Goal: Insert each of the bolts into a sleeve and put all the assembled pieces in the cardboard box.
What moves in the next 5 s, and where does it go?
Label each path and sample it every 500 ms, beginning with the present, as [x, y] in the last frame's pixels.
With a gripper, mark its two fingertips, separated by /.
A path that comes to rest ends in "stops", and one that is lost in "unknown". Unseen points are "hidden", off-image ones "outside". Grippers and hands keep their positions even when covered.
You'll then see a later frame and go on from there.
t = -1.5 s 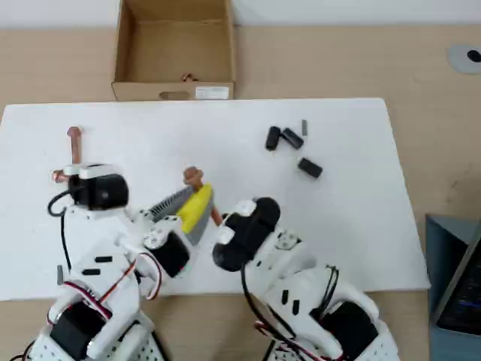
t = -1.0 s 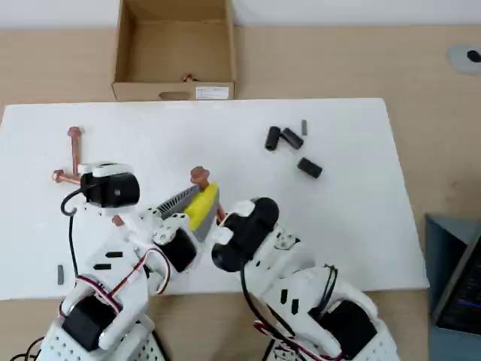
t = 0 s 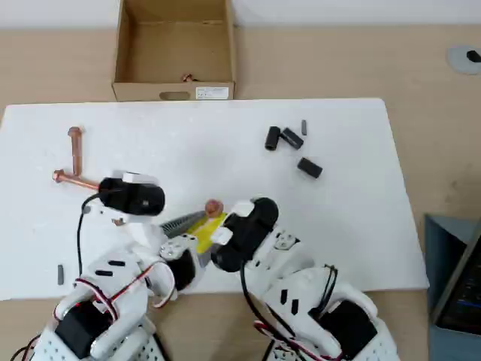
copper bolt: [222, 221] hidden hidden hidden [211, 25] hidden hidden hidden hidden hidden [217, 62]
left gripper: [210, 211]/[225, 214] [173, 206]/[186, 208] [136, 201]/[147, 202] [107, 200]/[117, 200] [109, 209]/[119, 208] stops
right gripper: [221, 232]/[234, 220] [236, 222]/[250, 211] [250, 212]/[265, 202] [261, 189]/[276, 180] [228, 91]/[243, 82] [199, 48]/[213, 40] [201, 59]/[214, 52] [205, 65]/[225, 55] [213, 60]/[237, 48] [225, 56]/[249, 44] [237, 54]/[261, 44]

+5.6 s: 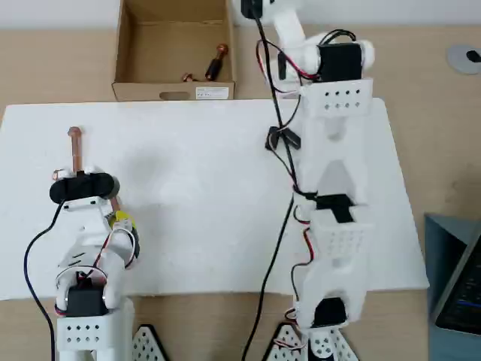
black sleeve: [292, 138] [292, 138] hidden hidden hidden hidden hidden [297, 145] [309, 147] stops
left gripper: [108, 211]/[118, 210] [108, 211]/[118, 210] [108, 211]/[118, 210] [108, 211]/[118, 210] [108, 211]/[118, 210] [108, 211]/[118, 210] [108, 211]/[118, 210] [105, 211]/[115, 210] [87, 196]/[98, 194] [61, 168]/[73, 164] [50, 145]/[65, 139]
right gripper: [271, 77]/[294, 68] [277, 113]/[299, 99] [274, 135]/[294, 119] [273, 138]/[289, 123] [273, 142]/[283, 128] [279, 137]/[289, 124] [297, 119]/[310, 108] [315, 125]/[331, 118] [333, 162]/[350, 158] [348, 178]/[365, 177] [352, 186]/[369, 186]

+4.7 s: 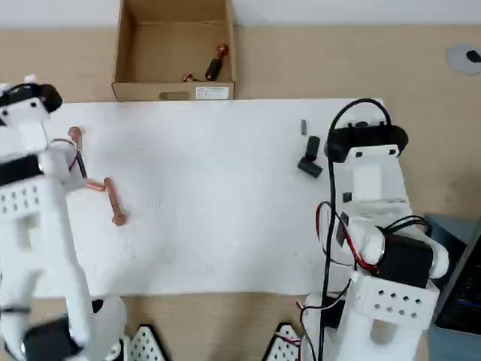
copper bolt: [76, 150] [76, 150] [76, 150] [76, 150] [76, 152] [79, 139] [83, 122] [86, 105] [95, 134] [104, 162] [113, 190]
left gripper: [51, 156]/[63, 152] [50, 137]/[67, 130] [56, 129]/[74, 119] [61, 133]/[78, 124] [67, 138]/[81, 133] [71, 126]/[84, 122] [74, 111]/[88, 107] [77, 95]/[91, 91] [87, 125]/[100, 122] [96, 155]/[110, 152] [106, 186]/[119, 183]
right gripper: [353, 185]/[371, 184] [351, 187]/[368, 187] [351, 187]/[368, 187] [351, 187]/[368, 187] [351, 187]/[368, 187] [351, 187]/[368, 187] [351, 187]/[368, 187] [351, 187]/[368, 187] [337, 176]/[354, 174] [322, 165]/[340, 162] [308, 154]/[325, 150]

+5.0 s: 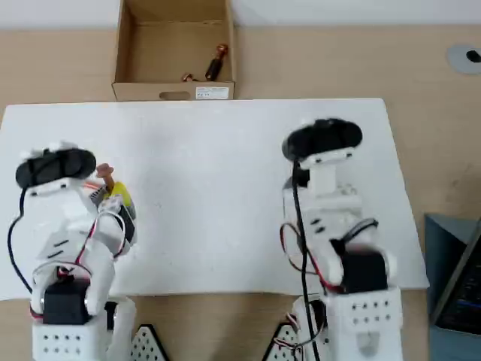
copper bolt: [113, 190] [137, 196] [155, 183] [174, 176] [192, 188] [199, 195] [207, 208] [215, 223] [216, 223] [254, 196] hidden
black sleeve: hidden [272, 185] [239, 207] [215, 223] [215, 223] [216, 223] hidden hidden [216, 224] hidden hidden
left gripper: [106, 186]/[119, 183] [127, 190]/[140, 187] [145, 179]/[159, 174] [164, 171]/[179, 168] [183, 181]/[196, 178] [189, 185]/[203, 182] [194, 197]/[208, 198] [201, 211]/[213, 218] [170, 185]/[201, 189] [110, 185]/[118, 184] [95, 196]/[104, 195]
right gripper: [308, 154]/[325, 150] [273, 186]/[289, 178] [234, 214]/[249, 204] [210, 231]/[223, 220] [210, 231]/[223, 220] [210, 230]/[224, 219] [210, 231]/[224, 220] [210, 232]/[224, 221] [211, 232]/[225, 220] [250, 206]/[265, 196] [261, 144]/[277, 135]

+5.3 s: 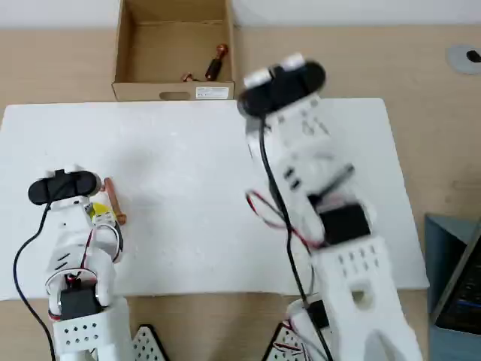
copper bolt with black sleeve: [198, 82] [198, 82] [198, 82] [196, 83] [190, 88] [182, 95] stops
right gripper: [268, 106]/[284, 99] [234, 59]/[250, 52] [206, 62]/[219, 53] [193, 78]/[208, 60] [190, 79]/[210, 51] [193, 72]/[214, 44] [218, 68]/[241, 44] [269, 85]/[294, 69] [320, 102]/[348, 93] [321, 150]/[348, 141] [307, 170]/[329, 152]

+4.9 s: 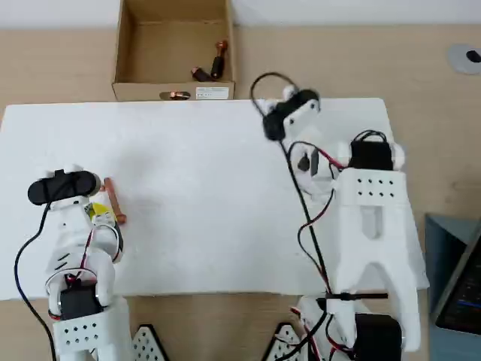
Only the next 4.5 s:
left gripper: [86, 204]/[95, 202] [86, 204]/[95, 202] [86, 204]/[95, 202] [86, 204]/[95, 202] [86, 204]/[95, 202] [86, 204]/[95, 202] [91, 205]/[100, 204] [92, 208]/[101, 207] [78, 213]/[88, 211] [65, 218]/[74, 214]
right gripper: [308, 168]/[331, 151] [303, 178]/[322, 156] [303, 176]/[319, 157] [304, 175]/[317, 159] [304, 169]/[314, 155] [301, 142]/[311, 128] [303, 119]/[315, 106] [317, 130]/[331, 120] [339, 174]/[356, 168] [360, 183]/[377, 181]

